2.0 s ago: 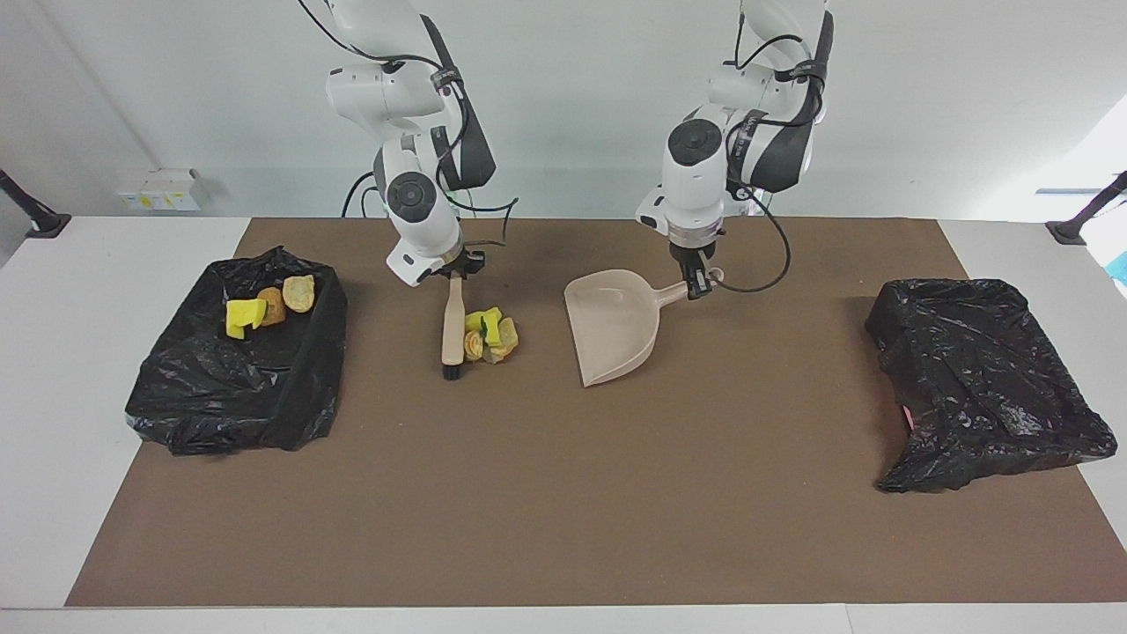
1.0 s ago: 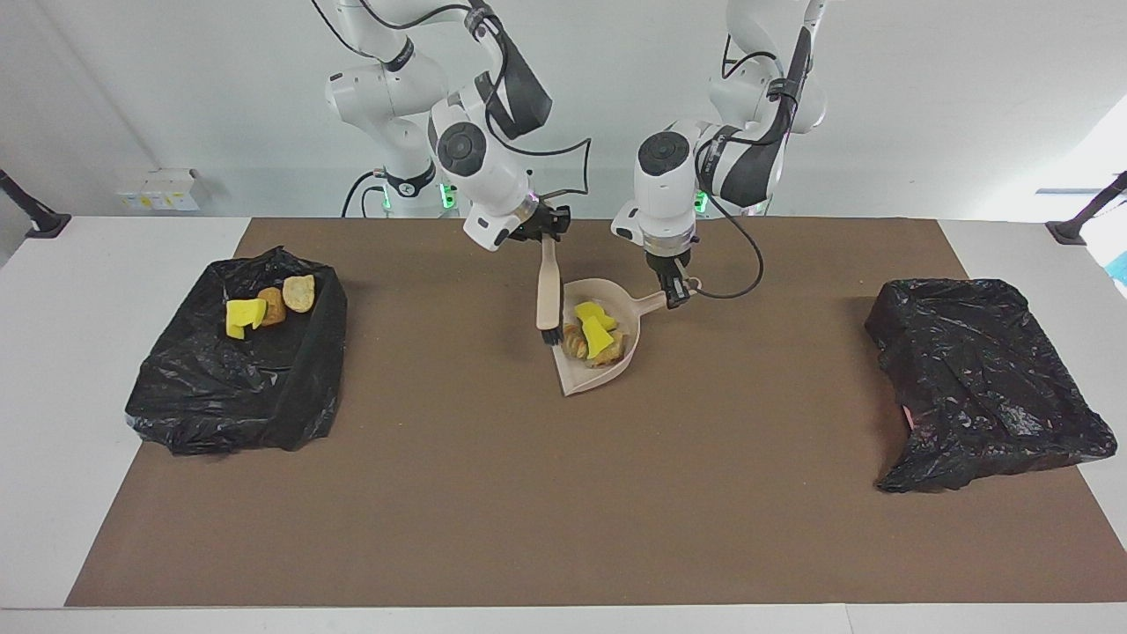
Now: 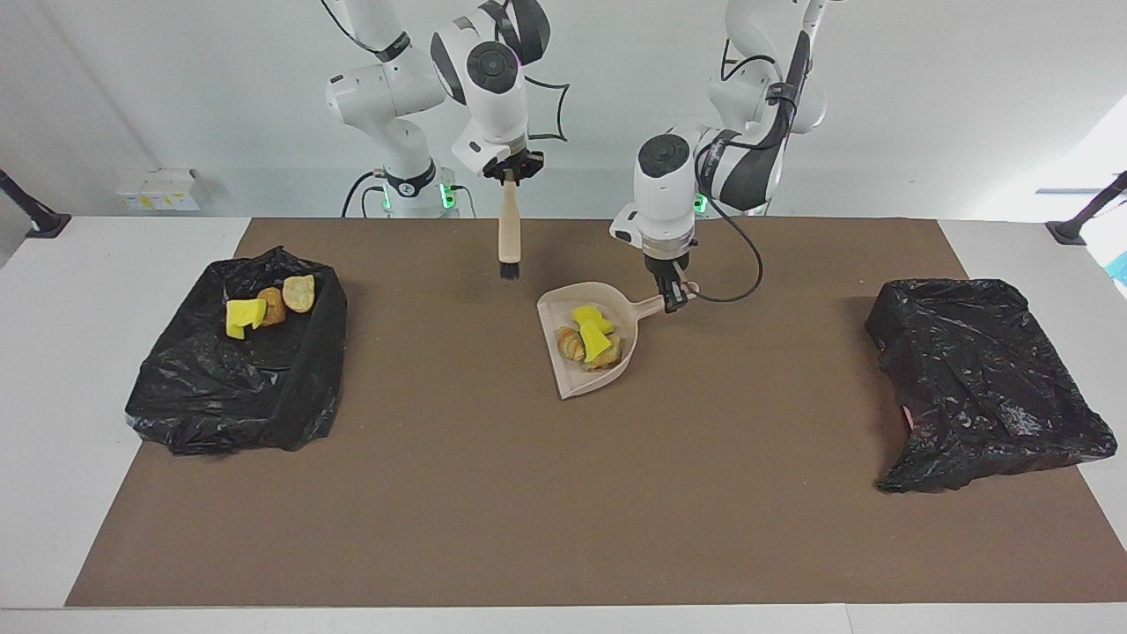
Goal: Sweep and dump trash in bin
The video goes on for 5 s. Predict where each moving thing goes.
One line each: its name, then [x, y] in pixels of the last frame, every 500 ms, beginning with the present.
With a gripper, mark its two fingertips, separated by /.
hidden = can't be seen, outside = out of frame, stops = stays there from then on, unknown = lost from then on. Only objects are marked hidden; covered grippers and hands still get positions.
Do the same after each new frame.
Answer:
beige hand brush: [509, 227] [509, 229] [509, 229] [514, 232] [553, 257] stops
beige dustpan: [590, 336] [592, 338] [595, 341] [619, 355] [664, 347] [751, 348] [825, 346] [867, 338] [984, 329] [1042, 331] [1064, 334]
small ridged pastry: [570, 343] [572, 347] [575, 349] [598, 360] [641, 352] [732, 355] [813, 353] [854, 345] [950, 342] [978, 355] [984, 362]
yellow sponge piece: [588, 317] [588, 319] [591, 321] [617, 335] [658, 326] [744, 326] [818, 325] [858, 318] [970, 311] [1023, 317] [1035, 321]
yellow sponge piece: [595, 340] [597, 342] [600, 344] [627, 358] [678, 352] [773, 355] [853, 353] [893, 345] [992, 333] [1021, 337] [1013, 344]
bread slice: [606, 354] [608, 356] [610, 358] [633, 373] [674, 372] [764, 377] [844, 374] [885, 366] [996, 352] [1041, 352] [1041, 360]
robot's left gripper: [664, 300]/[669, 312] [666, 304]/[671, 315] [670, 307]/[675, 319] [701, 330]/[706, 343] [755, 330]/[761, 345] [848, 328]/[857, 343] [941, 319]/[951, 333] [1022, 306]/[1033, 320] [1092, 277]/[1106, 290] outside outside
robot's right gripper: [504, 182]/[516, 182] [506, 184]/[518, 184] [506, 184]/[518, 184] [511, 188]/[523, 188] [547, 216]/[558, 216] [551, 220]/[562, 219] [547, 220]/[567, 219] [544, 222]/[585, 220] [494, 267]/[539, 270] [402, 290]/[452, 298] [312, 256]/[366, 265]

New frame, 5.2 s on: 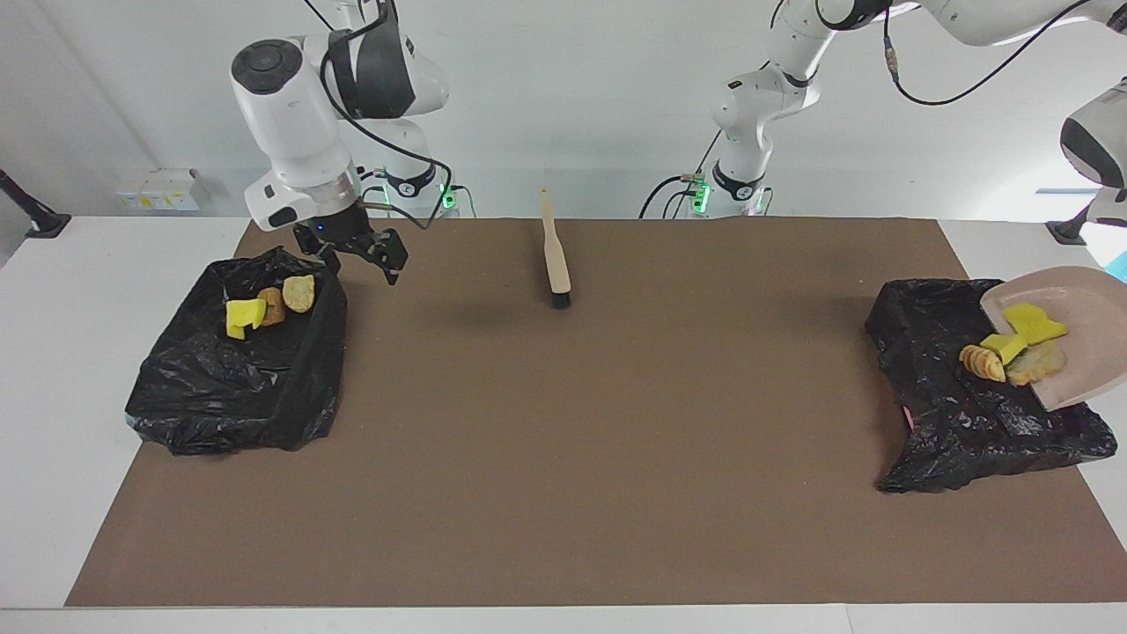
beige dustpan: [1065, 335] [1088, 317] [1029, 310] [871, 317] [771, 337] [680, 355] [641, 365] [579, 382] [568, 391] [559, 393] [557, 393]
yellow sponge piece: [1034, 322] [1026, 343] [1020, 359] stops
yellow sponge piece: [1006, 347] [1004, 365] [1002, 379] stops
bread slice: [1035, 363] [1039, 394] [1042, 417] stops
robot's left gripper: outside outside outside [991, 255]/[1001, 271] [857, 272]/[869, 285] [730, 277]/[745, 285] [641, 299]/[656, 305] [593, 302]/[609, 306] [556, 321]/[576, 323] [598, 342]/[649, 348] [692, 362]/[747, 366]
robot's right gripper: [282, 242]/[338, 251] [224, 188]/[286, 193] [234, 191]/[296, 196] [235, 191]/[297, 196] [240, 198]/[302, 202] stops

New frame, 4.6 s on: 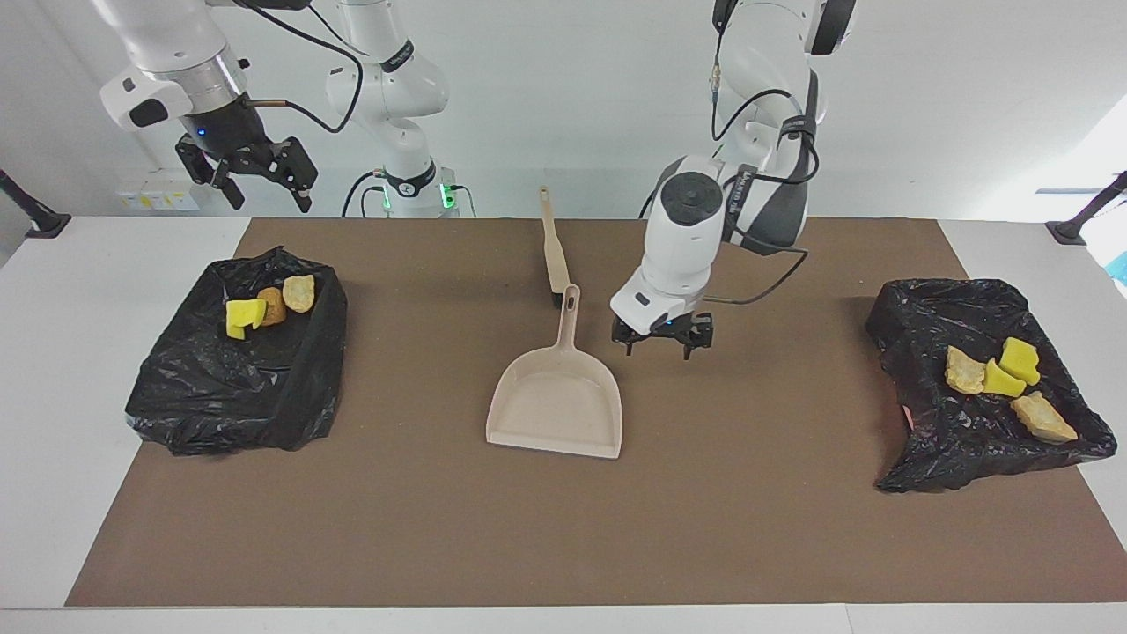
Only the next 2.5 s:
robot's left gripper: [630, 353]/[683, 356] [724, 359]/[781, 365] [840, 328]/[902, 333] [881, 258]/[942, 258] [875, 250]/[935, 249] [870, 250]/[930, 249]

